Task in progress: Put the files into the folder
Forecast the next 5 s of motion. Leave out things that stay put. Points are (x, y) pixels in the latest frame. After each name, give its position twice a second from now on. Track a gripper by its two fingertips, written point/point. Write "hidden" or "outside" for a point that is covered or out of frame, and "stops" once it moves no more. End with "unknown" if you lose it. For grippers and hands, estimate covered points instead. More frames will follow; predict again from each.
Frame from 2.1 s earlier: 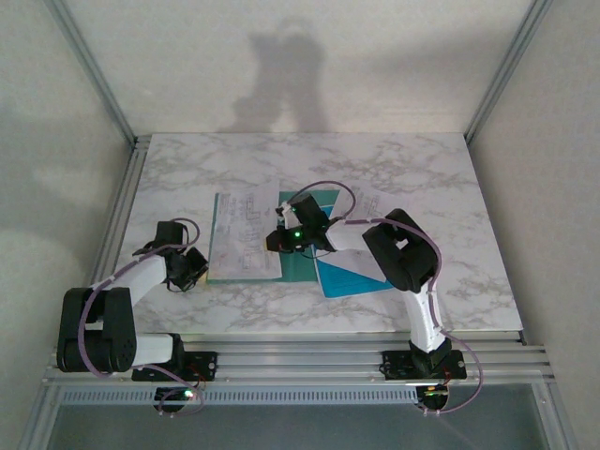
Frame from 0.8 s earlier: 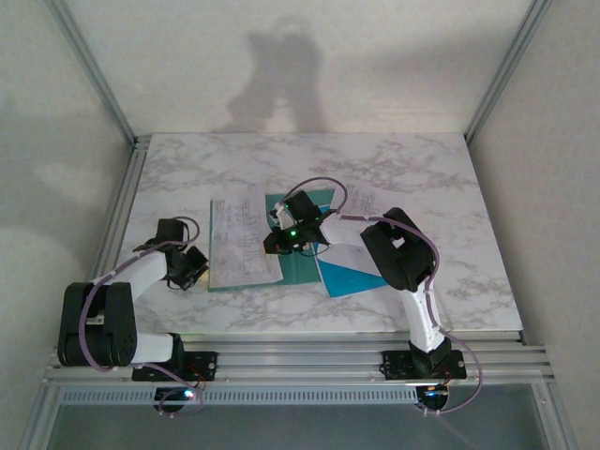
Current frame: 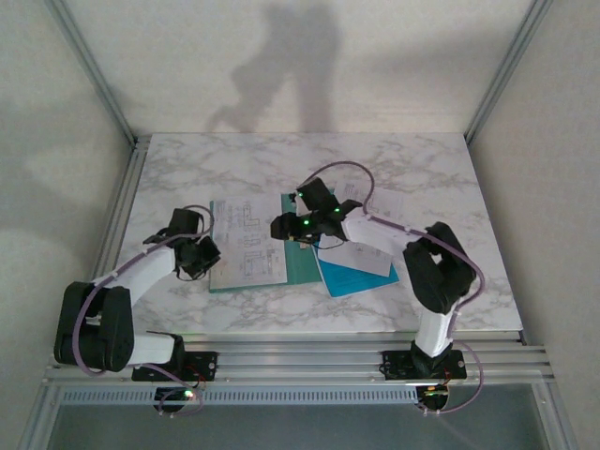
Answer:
robot's left gripper: (214, 261)/(215, 260) (260, 262)/(260, 262) (266, 272)/(266, 272) stops
robot's right gripper: (274, 234)/(289, 237) (304, 240)/(305, 240) (300, 245)/(300, 245) (300, 245)/(300, 245) (302, 246)/(302, 246) (301, 246)/(301, 246) (302, 247)/(302, 247) (303, 247)/(303, 247) (302, 232)/(305, 233) (296, 240)/(312, 249) (285, 218)/(297, 228)

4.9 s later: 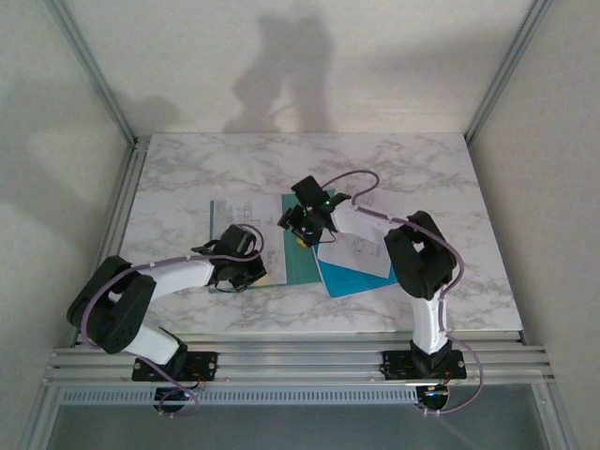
white printed sheet with red mark: (362, 229) (360, 231) (357, 234) (357, 235) (356, 235) (356, 236) (357, 241) (359, 245) (355, 240) (356, 236) (360, 236)
blue booklet: (351, 246) (349, 247) (346, 250) (345, 251) (344, 252) (344, 250) (344, 243) (343, 236) (336, 232) (335, 230) (340, 230)
robot's left gripper: (261, 273)/(261, 273) (260, 273)/(260, 273) (252, 271)/(252, 270) (285, 261)/(290, 258) (310, 292)/(320, 289) (319, 300)/(320, 300) (312, 289)/(312, 289) (311, 272)/(311, 271) (308, 272)/(308, 272) (311, 269)/(311, 269) (314, 270)/(315, 270)
robot's right gripper: (284, 227)/(298, 238) (278, 192)/(289, 202) (293, 185)/(306, 194) (329, 233)/(337, 243) (328, 226)/(335, 233) (327, 230)/(333, 237) (326, 250)/(334, 257) (328, 259)/(337, 266) (346, 228)/(354, 235) (355, 222)/(363, 229) (358, 229)/(365, 237)

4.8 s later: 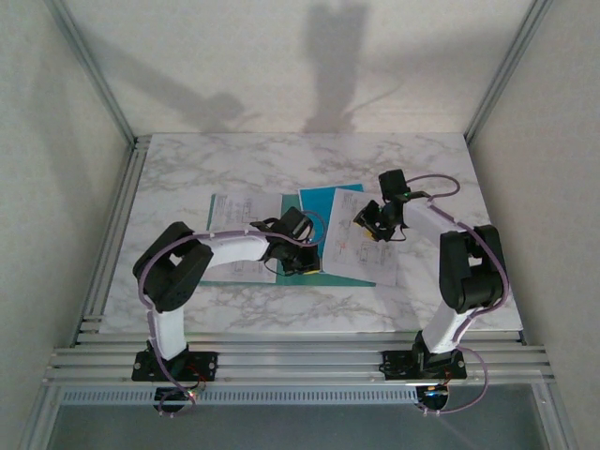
white printed sheet with red mark: (362, 236) (357, 236) (349, 234) (346, 232) (345, 232) (344, 232) (340, 234) stops
robot's left gripper: (317, 269)/(318, 269) (301, 267)/(313, 263) (292, 261)/(306, 253) (305, 265)/(317, 258) (312, 266)/(318, 263) (315, 266)/(315, 266) (307, 269)/(308, 269) (306, 270)/(306, 270) stops
robot's right gripper: (358, 225)/(366, 232) (351, 227)/(359, 234) (341, 228)/(349, 234) (336, 224)/(344, 228) (336, 225)/(344, 229) (332, 216)/(346, 223) (335, 206)/(349, 214) (335, 212)/(348, 220) (332, 222)/(344, 230) (329, 222)/(342, 230) (328, 217)/(341, 225)

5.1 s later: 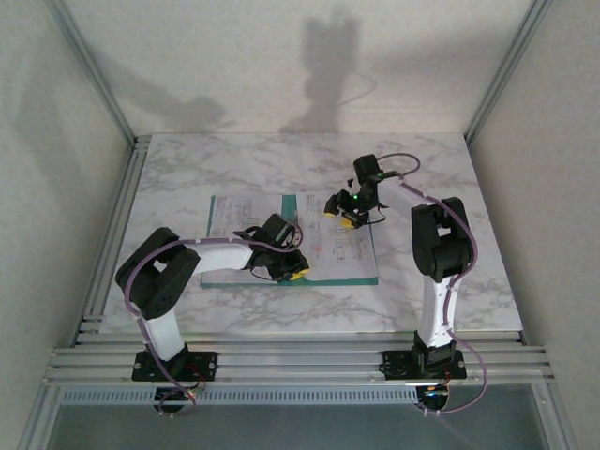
robot's left gripper: (302, 272)/(306, 269) (301, 271)/(303, 270) (300, 272)/(302, 270) (286, 268)/(300, 258) (248, 261)/(252, 258) (241, 269)/(244, 266) stops
robot's right gripper: (327, 215)/(341, 223) (329, 212)/(343, 220) (330, 215)/(344, 223) (314, 209)/(326, 215) (300, 202)/(300, 202) (295, 205)/(295, 205) (296, 209)/(296, 209) (291, 207)/(291, 207) (293, 218)/(293, 218) (294, 202)/(294, 202) (294, 204)/(294, 204)

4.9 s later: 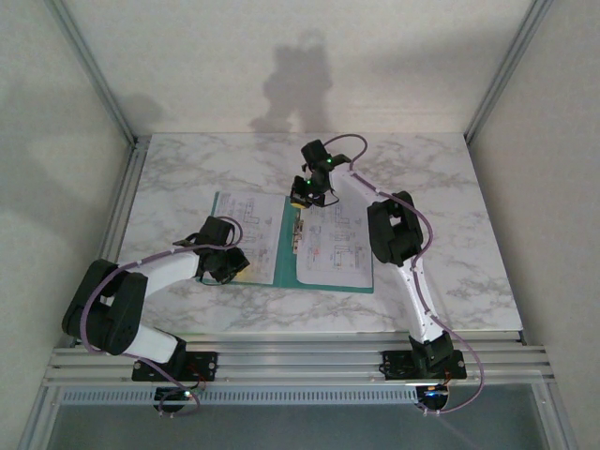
green folder with metal clip: (288, 241) (288, 241) (289, 242) (289, 242) (289, 242) (296, 242) (312, 237) (323, 233) stops
white printed sheet: (244, 236) (244, 236) (245, 237) (245, 237) (245, 237) (250, 243) (273, 246) (287, 248) stops
white printed sheet with red mark: (335, 240) (335, 240) (336, 243) (336, 243) (336, 243) (343, 237) (353, 221) (360, 210) stops
robot's left gripper: (241, 269)/(245, 266) (241, 269)/(245, 266) (241, 269)/(245, 266) (241, 269)/(245, 266) (241, 269)/(245, 266) (253, 276)/(257, 273) (285, 280)/(289, 279) (307, 274)/(310, 272) stops
robot's right gripper: (294, 204)/(294, 204) (295, 210)/(295, 210) (293, 210)/(293, 210) (290, 213)/(290, 213) (288, 222)/(288, 222) (315, 211)/(323, 218) (330, 224)/(338, 234) (334, 220)/(340, 230) (333, 217)/(338, 226) (336, 220)/(338, 225) (337, 222)/(337, 223)

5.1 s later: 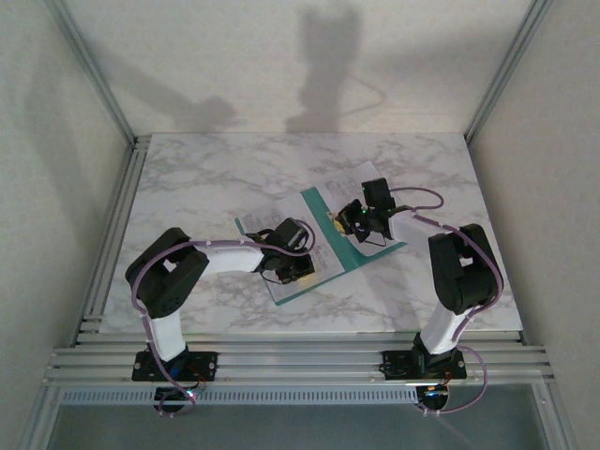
green folder with metal clip: (324, 232) (324, 232) (324, 231) (324, 230) (324, 230) (324, 230) (324, 230) (314, 234) (307, 237) stops
white printed sheet: (289, 247) (289, 247) (289, 246) (289, 244) (289, 244) (289, 244) (283, 241) (269, 239) (262, 240) stops
white printed sheet with red mark: (363, 208) (363, 208) (363, 208) (364, 208) (365, 208) (365, 208) (368, 216) (358, 226) (352, 231) stops
robot's left gripper: (308, 273)/(310, 272) (307, 273)/(309, 272) (307, 273)/(309, 271) (305, 272)/(307, 271) (305, 271)/(307, 270) (304, 271)/(306, 270) (296, 270)/(298, 269) (274, 271)/(278, 268) (238, 262)/(251, 252) (215, 273)/(229, 262) (218, 273)/(233, 264)
robot's right gripper: (337, 223)/(337, 223) (340, 231)/(340, 231) (343, 235)/(343, 235) (343, 236)/(343, 236) (343, 237)/(343, 237) (342, 236)/(342, 236) (340, 224)/(349, 235) (343, 245)/(344, 247) (322, 258)/(322, 258) (318, 264)/(318, 264) (318, 265)/(318, 265)

